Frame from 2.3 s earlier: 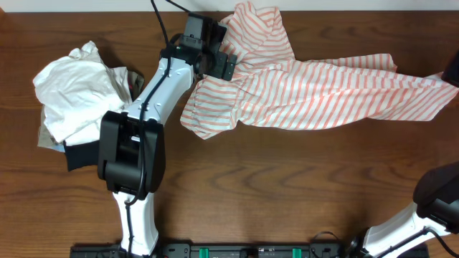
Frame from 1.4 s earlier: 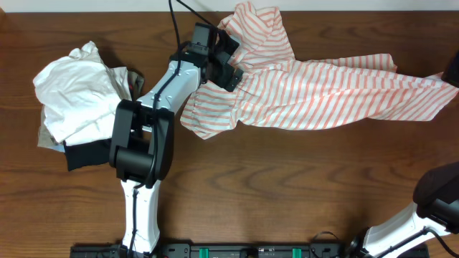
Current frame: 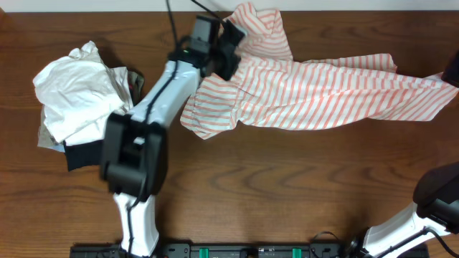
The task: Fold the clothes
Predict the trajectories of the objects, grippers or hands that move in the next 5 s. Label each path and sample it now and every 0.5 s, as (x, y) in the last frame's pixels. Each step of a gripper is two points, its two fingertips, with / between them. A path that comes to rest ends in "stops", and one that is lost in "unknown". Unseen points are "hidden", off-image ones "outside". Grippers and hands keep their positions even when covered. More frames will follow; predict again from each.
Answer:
red and white striped shirt: (302, 84) (296, 80) (291, 62) (290, 58) (299, 77) (293, 77) (221, 34) (279, 52) (289, 93) (288, 102) (290, 90)
robot's left gripper: (236, 55)/(236, 56) (212, 21)/(213, 21) (176, 4)/(176, 5) (152, 0)/(153, 1) (150, 5)/(151, 6) outside outside (163, 48)/(164, 48) (164, 75)/(164, 75) (170, 113)/(171, 113) (172, 55)/(173, 55)
robot's right gripper: (453, 78)/(453, 78) (453, 76)/(453, 76) outside outside outside (440, 19)/(440, 19) outside (458, 64)/(458, 64) (419, 116)/(419, 116) (420, 120)/(420, 120) (420, 84)/(420, 84)

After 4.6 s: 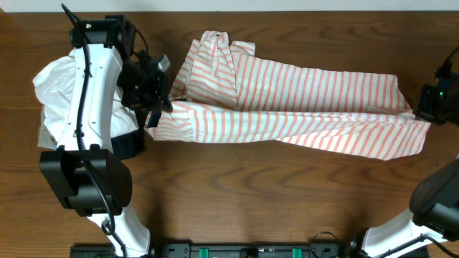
red and white striped shirt: (288, 102) (290, 87) (351, 54) (346, 58) (346, 59) (346, 59) (346, 59) (346, 59) (346, 59) (344, 59) (336, 63)
robot's left gripper: (170, 109)/(171, 108) (171, 30)/(172, 30) outside (221, 7)/(237, 9) (287, 27)/(309, 41) (294, 26)/(314, 40) (305, 40)/(323, 54) (306, 36)/(325, 50) (309, 40)/(322, 49) (316, 40)/(317, 41) (287, 32)/(287, 32)
robot's right gripper: (419, 117)/(419, 117) (425, 60)/(425, 60) outside (457, 43)/(457, 43) (445, 53)/(445, 53) stops

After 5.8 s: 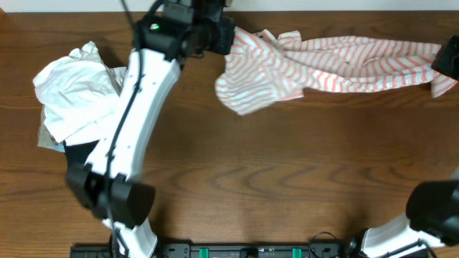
red and white striped shirt: (323, 68) (323, 90) (309, 94) (296, 57) (291, 37) (290, 82) (288, 91) stops
robot's left gripper: (229, 30)/(230, 31) (187, 21)/(188, 21) (171, 12)/(172, 12) outside outside (174, 77)/(174, 77) (177, 118)/(178, 118) (172, 87)/(173, 87) (176, 84)/(177, 84) (177, 67)/(178, 67) (176, 73)/(177, 73)
robot's right gripper: (443, 63)/(443, 63) outside (458, 54)/(458, 54) (421, 17)/(421, 17) outside (423, 103)/(423, 103) (400, 138)/(400, 138) (403, 114)/(403, 114) (404, 106)/(404, 106) (392, 108)/(403, 112) (391, 110)/(402, 114)

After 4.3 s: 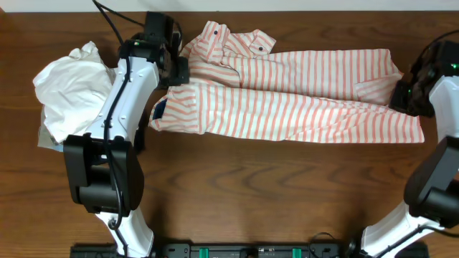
red and white striped shirt: (287, 95) (287, 95) (287, 95) (287, 95) (287, 95) (287, 95) (287, 95) (287, 95) (289, 110) (291, 120) (292, 123)
robot's left gripper: (178, 75)/(179, 75) (177, 69)/(178, 69) (176, 76)/(176, 76) (175, 77)/(176, 77) (175, 77)/(176, 77) (165, 76)/(185, 76) (167, 88)/(182, 88) (173, 114)/(186, 114) (172, 132)/(185, 132) (173, 164)/(181, 164) (161, 120)/(183, 119)
robot's right gripper: (399, 108)/(400, 108) (392, 105)/(404, 110) (387, 119)/(399, 124) (385, 122)/(387, 123) (393, 96)/(393, 96) (389, 99)/(395, 101) (384, 115)/(391, 117) (381, 123)/(388, 125) (388, 137)/(389, 138) (403, 155)/(405, 157) (402, 153)/(407, 158)

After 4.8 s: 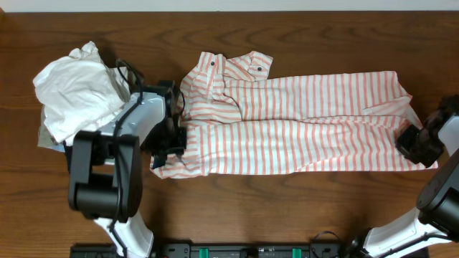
robot's left gripper: (170, 158)/(181, 157) (155, 53)/(185, 52) (211, 62)/(233, 65) (207, 70)/(227, 72) (217, 69)/(218, 69) (227, 32)/(228, 33) (265, 47)/(266, 47) (292, 92)/(293, 93) (309, 131)/(309, 131) (301, 123)/(315, 138) (223, 69)/(241, 75)
robot's right gripper: (403, 154)/(406, 157) (422, 111)/(431, 118) (411, 109)/(421, 116) (410, 110)/(420, 117) (410, 110)/(419, 116) (409, 110)/(419, 116) (407, 110)/(416, 116) (398, 105)/(407, 111) (397, 105)/(407, 111) (397, 105)/(406, 111) (375, 99)/(384, 103)

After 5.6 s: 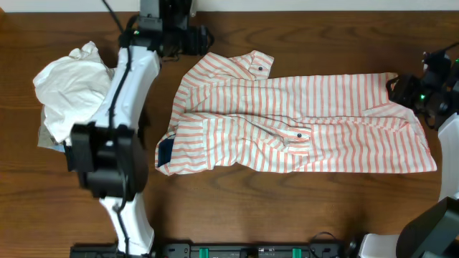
robot's left gripper: (194, 37)/(213, 39) (217, 46)/(235, 54) (244, 51)/(260, 65) (246, 48)/(256, 57) (245, 55)/(255, 65) (253, 50)/(253, 50) (255, 10)/(256, 10) (249, 8)/(249, 9) outside outside outside
robot's right gripper: (388, 84)/(403, 90) (386, 89)/(402, 96) (385, 93)/(401, 100) (385, 94)/(399, 100) (385, 94)/(399, 101) (385, 95)/(398, 101) (385, 95)/(398, 101) (385, 96)/(398, 102) (395, 85)/(413, 92) (390, 76)/(411, 83) (392, 68)/(415, 73)

